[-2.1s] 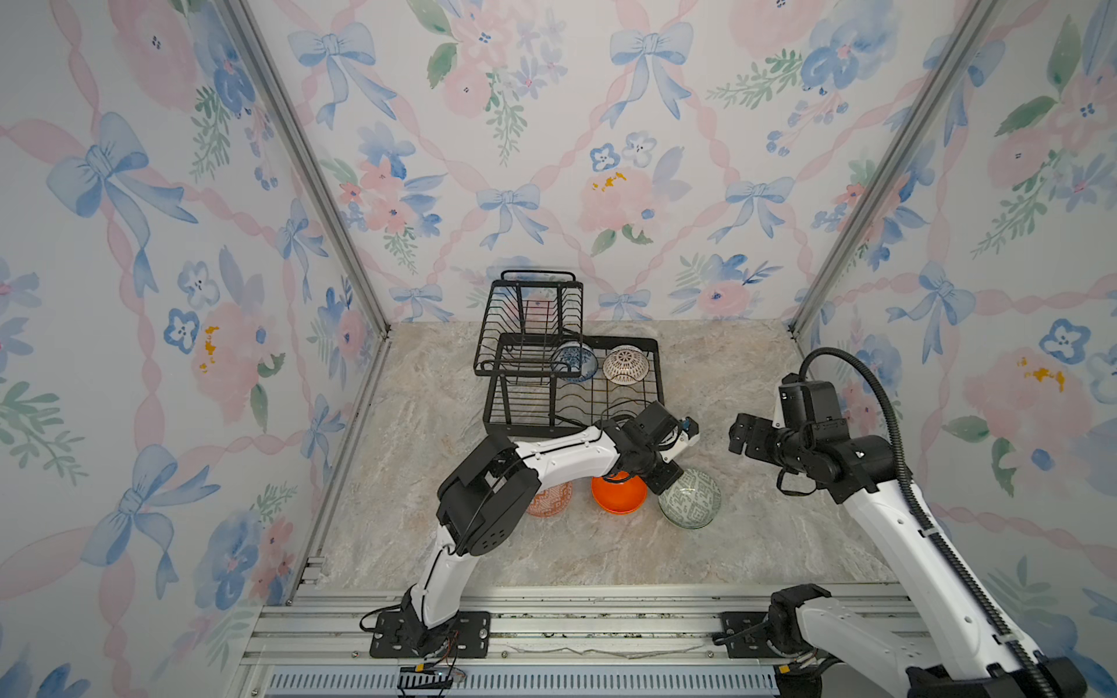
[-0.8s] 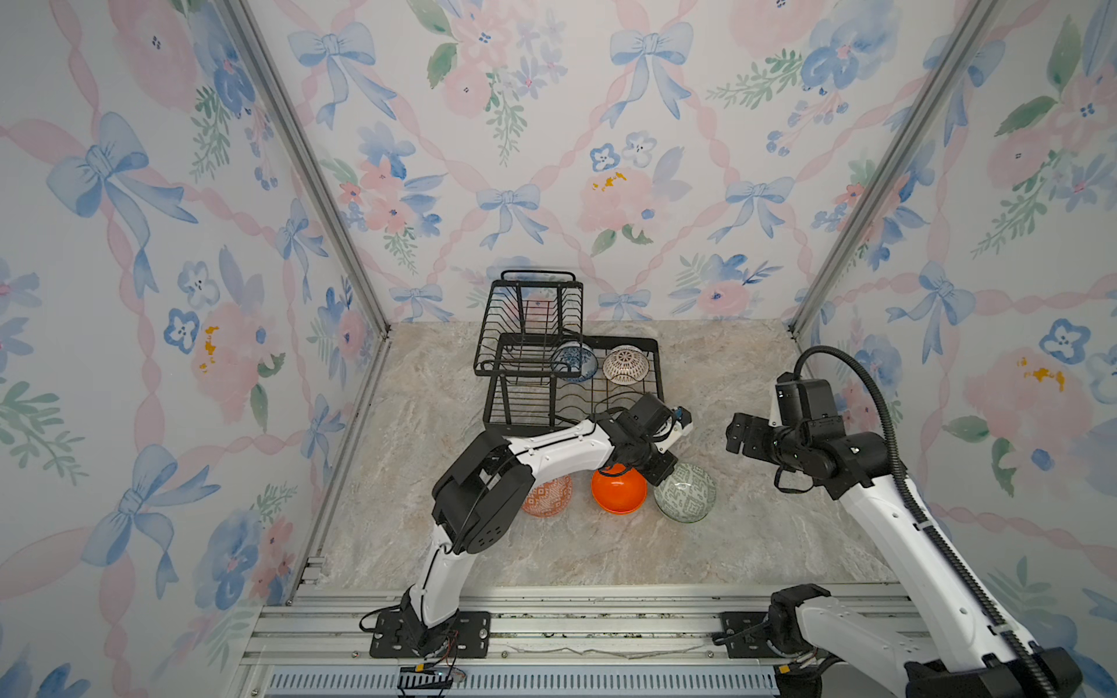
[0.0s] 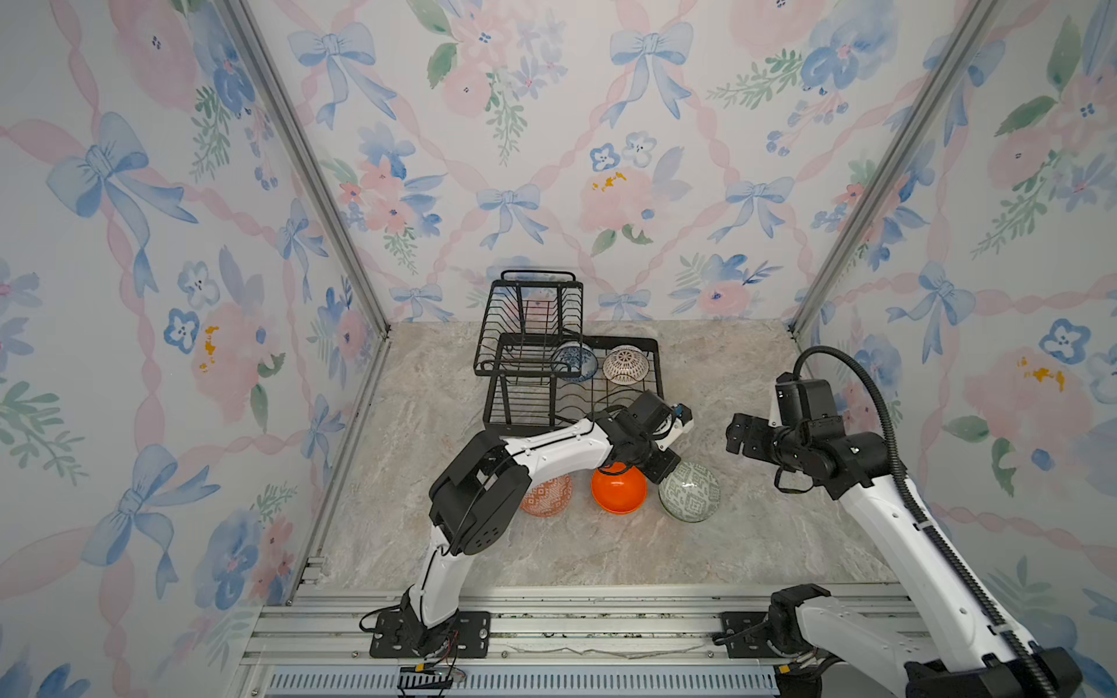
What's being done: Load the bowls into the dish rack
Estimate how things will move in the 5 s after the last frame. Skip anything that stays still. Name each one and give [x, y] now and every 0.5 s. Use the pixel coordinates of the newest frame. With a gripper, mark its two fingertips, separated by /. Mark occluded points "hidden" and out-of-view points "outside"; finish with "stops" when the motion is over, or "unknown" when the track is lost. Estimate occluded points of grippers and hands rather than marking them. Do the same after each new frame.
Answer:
green patterned bowl: [689, 490] [689, 489] [688, 487] [688, 487] [688, 487] [688, 485] [688, 482] [687, 464] [673, 409] [656, 371] [656, 364]
left gripper: [674, 471]/[663, 482] [674, 469]/[663, 480] [672, 469]/[662, 480] [671, 471]/[661, 481] [669, 473]/[661, 481] [669, 471]/[662, 480] [670, 468]/[663, 477] [670, 453]/[663, 461] [655, 404]/[650, 411] [641, 368]/[636, 375] [641, 360]/[634, 373]
right gripper: [731, 422]/[726, 447] [731, 422]/[726, 447] [731, 422]/[726, 447] [731, 422]/[725, 447] [730, 422]/[724, 447] [730, 422]/[725, 447] [731, 422]/[726, 447] [731, 418]/[728, 444] [718, 395]/[723, 426] [678, 372]/[684, 401] [673, 362]/[675, 381]

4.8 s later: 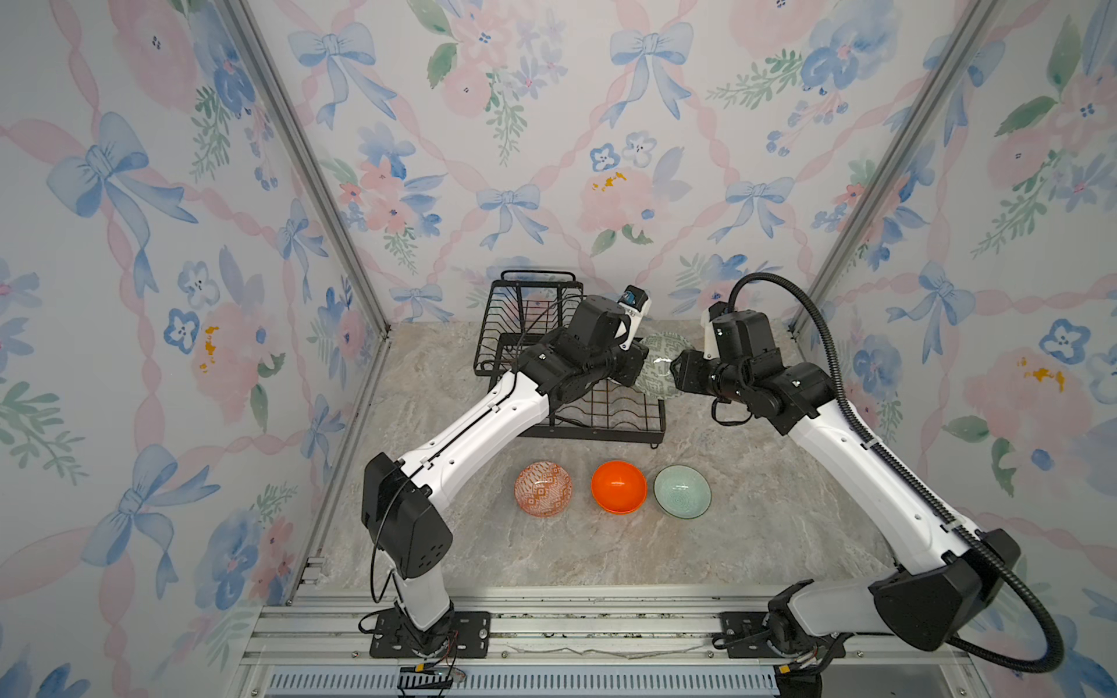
green patterned bowl: [656, 365] [656, 363] [660, 368] [660, 373] [657, 376] [653, 373] [641, 367] [623, 370] [607, 377] [596, 379] [591, 379]
left gripper: [642, 363]/[637, 370] [639, 356]/[628, 377] [631, 389]/[616, 415] [620, 415]/[604, 444] [604, 435]/[589, 465] [593, 444]/[578, 474] [587, 446]/[572, 477] stops
right gripper: [672, 359]/[675, 386] [675, 365]/[675, 375] [681, 369]/[681, 378] [680, 373]/[680, 382] [673, 375]/[674, 384] [665, 372]/[667, 381] [650, 368]/[653, 377] [632, 375]/[635, 383] [616, 385]/[620, 392] [604, 384]/[608, 391] [598, 382]/[601, 389]

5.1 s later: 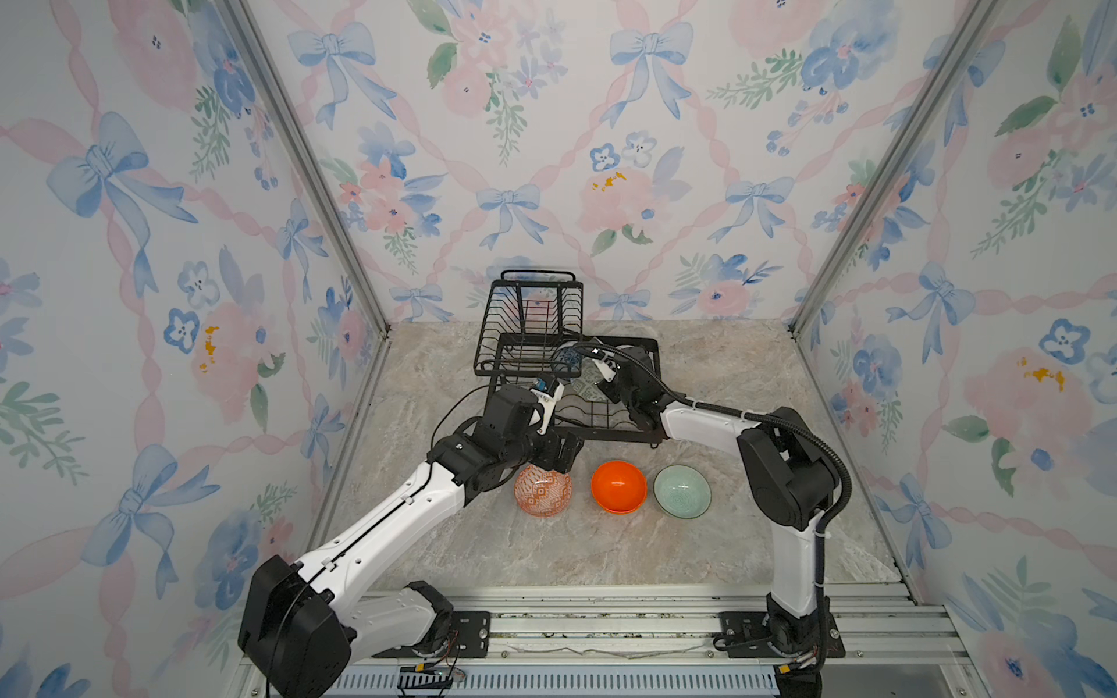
right gripper: [597, 382]/[600, 389] [592, 382]/[595, 389] [592, 387]/[595, 394] [590, 391]/[593, 398] [587, 393]/[591, 400] [586, 393]/[589, 400] [585, 392]/[588, 400] [585, 391]/[588, 400] [583, 387]/[595, 396] [598, 385]/[617, 383] [614, 382]/[638, 371]

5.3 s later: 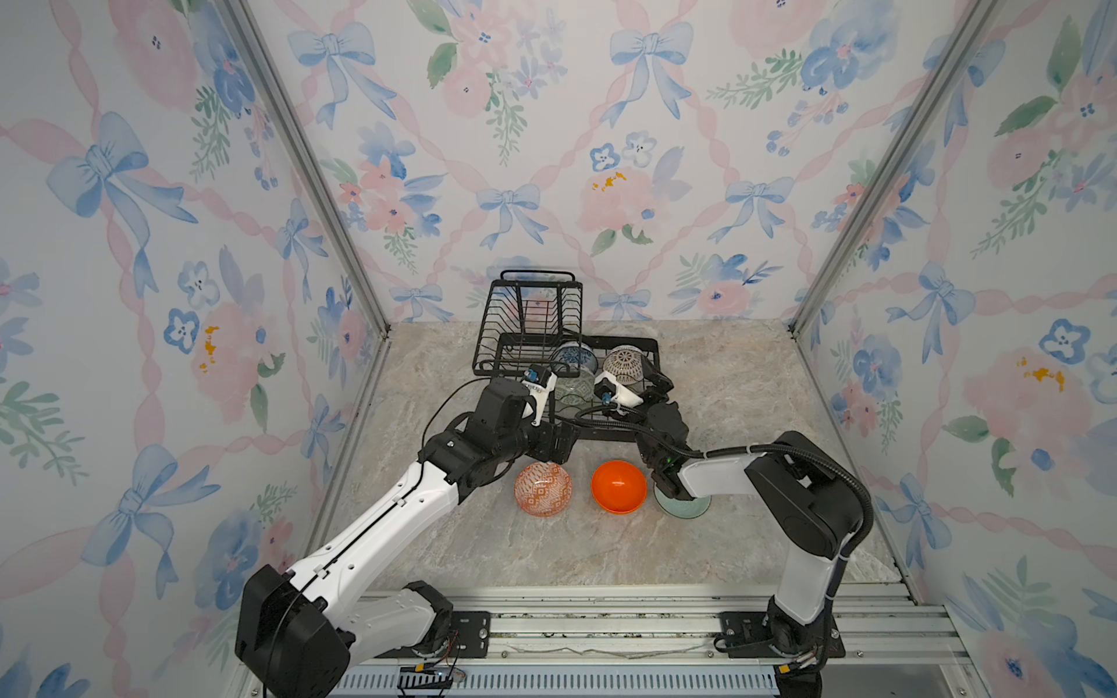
left gripper: [576, 433]/[564, 462] [576, 429]/[565, 462] [606, 446]/[592, 479] [640, 460]/[624, 489] [662, 468]/[645, 491] [679, 475]/[661, 492] [676, 477]/[659, 494] [672, 483]/[658, 495] [672, 483]/[661, 494] [672, 483]/[663, 492] [675, 469]/[667, 479]
right gripper: [623, 380]/[651, 363] [670, 361]/[700, 351] [698, 393]/[706, 414] [709, 405]/[711, 436] [716, 404]/[715, 435] [721, 403]/[719, 435] [717, 403]/[716, 435] [717, 403]/[715, 435] [716, 403]/[714, 435] [723, 402]/[721, 433] [728, 403]/[726, 434]

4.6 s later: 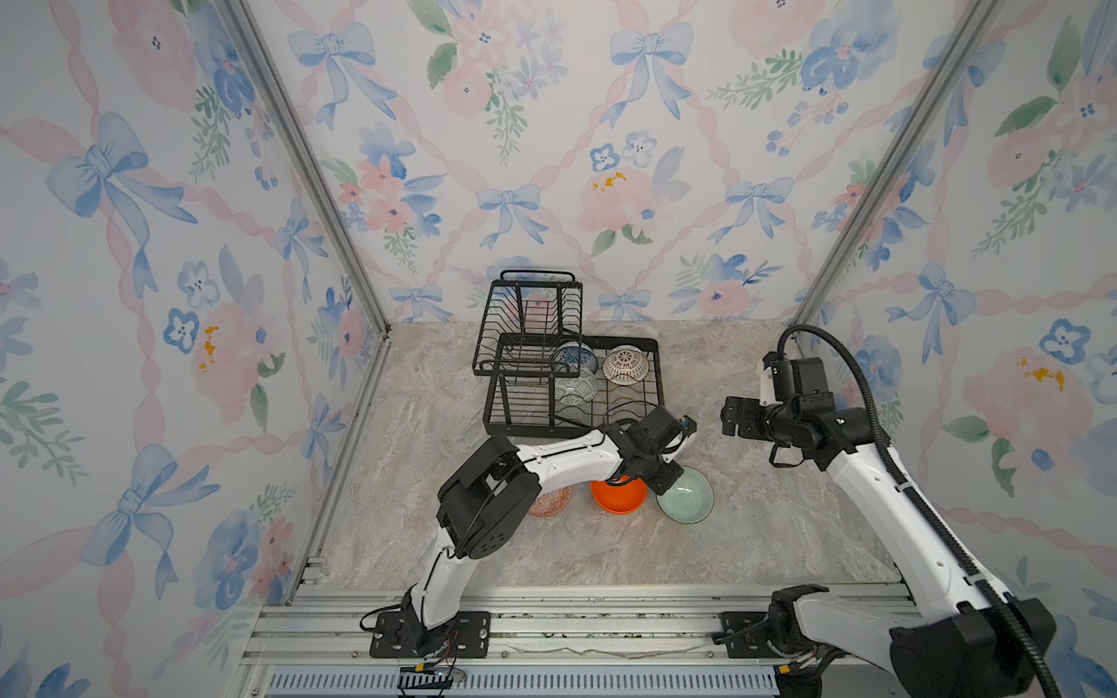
plain mint green bowl: [686, 496] [692, 474] [691, 424] [670, 377] [668, 366] [667, 367] [664, 369] [661, 374] [661, 375] [647, 375] [628, 374]
left gripper: [672, 483]/[663, 492] [676, 466]/[668, 476] [672, 424]/[663, 433] [656, 380]/[649, 389] [654, 372]/[648, 380] [653, 370]/[645, 382] [653, 369]/[640, 394] [651, 379]/[631, 416] [622, 409]/[608, 444] [597, 423]/[587, 458] [580, 428]/[572, 462]
right gripper: [724, 401]/[723, 433] [729, 403]/[727, 434] [730, 386]/[738, 417] [693, 375]/[709, 403] [675, 366]/[688, 389] [684, 368]/[687, 379] [684, 370]/[686, 379] [684, 372]/[686, 381] [682, 376]/[683, 384] [662, 378]/[665, 387] [638, 381]/[642, 389]

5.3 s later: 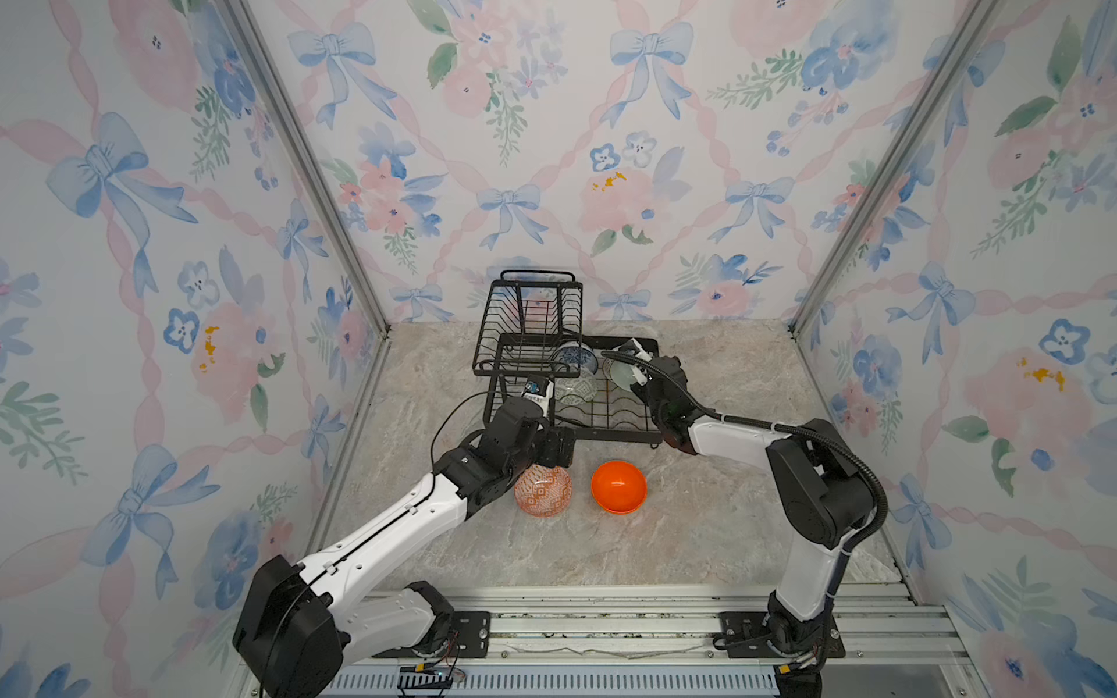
left gripper: [576, 433]/[569, 466] [579, 431]/[572, 464] [578, 430]/[571, 463] [578, 429]/[571, 462] [577, 432]/[569, 466] [575, 436]/[567, 469] [574, 436]/[567, 469] [573, 438]/[566, 471] [568, 443]/[559, 476] [555, 455]/[550, 490] [546, 462]/[545, 499]
right gripper: [632, 382]/[635, 389] [625, 390]/[628, 397] [624, 394]/[627, 401] [623, 396]/[627, 403] [623, 396]/[628, 402] [622, 397]/[632, 397] [626, 392]/[648, 380] [633, 377]/[665, 356] [656, 360]/[689, 343] [669, 391]/[687, 403] [675, 414]/[682, 445]

